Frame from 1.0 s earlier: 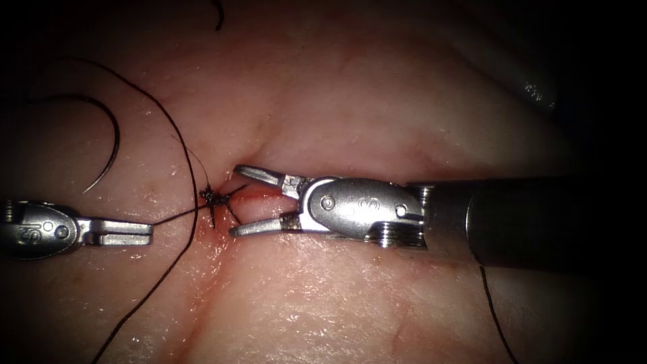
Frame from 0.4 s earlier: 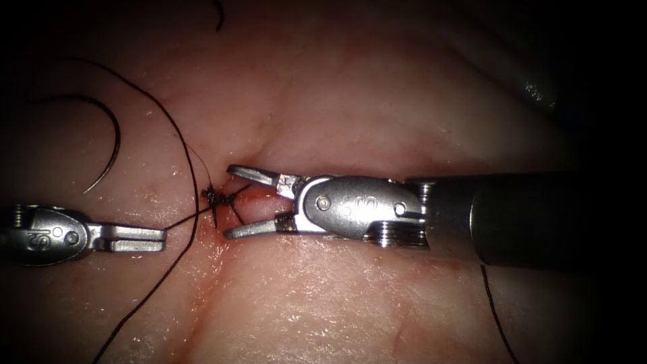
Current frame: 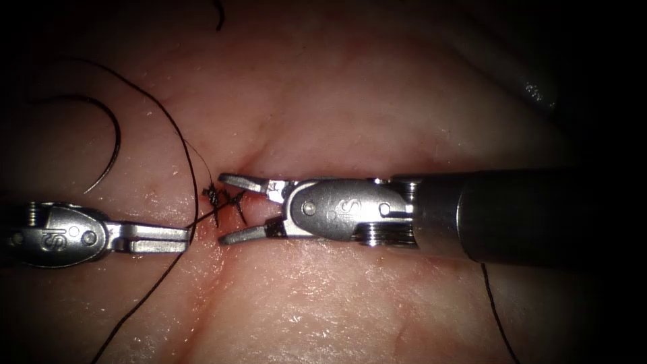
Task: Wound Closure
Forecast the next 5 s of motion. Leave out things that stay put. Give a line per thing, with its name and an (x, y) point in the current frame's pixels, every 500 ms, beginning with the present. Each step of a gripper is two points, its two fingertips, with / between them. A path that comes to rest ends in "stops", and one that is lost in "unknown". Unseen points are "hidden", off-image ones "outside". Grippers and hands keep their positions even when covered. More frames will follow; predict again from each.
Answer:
short black suture tail: (203, 217) (217, 222) (231, 230) (236, 237) (237, 242) (237, 242) (237, 245) (244, 257) (248, 266) (300, 305) (353, 327)
left gripper: (188, 236)/(186, 247) (211, 241)/(209, 252) (233, 255)/(231, 266) (245, 259)/(243, 271) (252, 266)/(250, 277) (256, 266)/(254, 278) (261, 268)/(259, 280) (268, 283)/(265, 295) (270, 295)/(268, 306) (322, 339)/(319, 351) (347, 355)/(343, 363)
right gripper: (219, 178)/(219, 241) (210, 182)/(212, 242) (203, 176)/(203, 238) (191, 177)/(191, 238) (192, 176)/(191, 237) (184, 173)/(181, 234) (179, 175)/(173, 231) (175, 188)/(173, 206) (197, 164)/(192, 210) (288, 135)/(276, 195) (338, 133)/(322, 195)

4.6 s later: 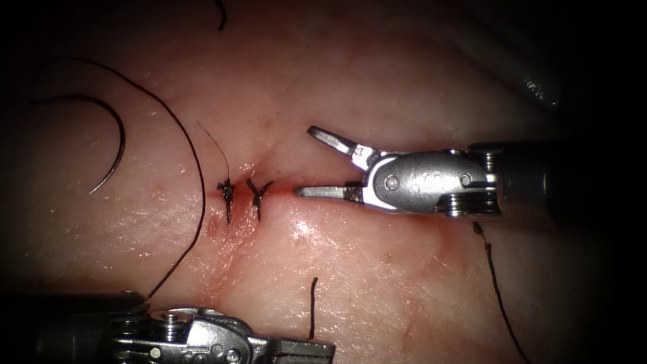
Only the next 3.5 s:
short black suture tail: (312, 314) (363, 331) (413, 347) (420, 346) (416, 342) stops
left gripper: (335, 350)/(332, 362) (350, 356)/(346, 363) (366, 363)/(361, 363) (338, 346)/(339, 363) (300, 323)/(307, 363) (261, 281)/(269, 359) (216, 242)/(229, 330) (178, 208)/(196, 297)
right gripper: (309, 129)/(295, 191) (345, 134)/(329, 196) (380, 138)/(363, 201) (385, 139)/(368, 202) (382, 139)/(365, 201) (374, 140)/(352, 198) (372, 142)/(347, 199) (371, 142)/(347, 199)

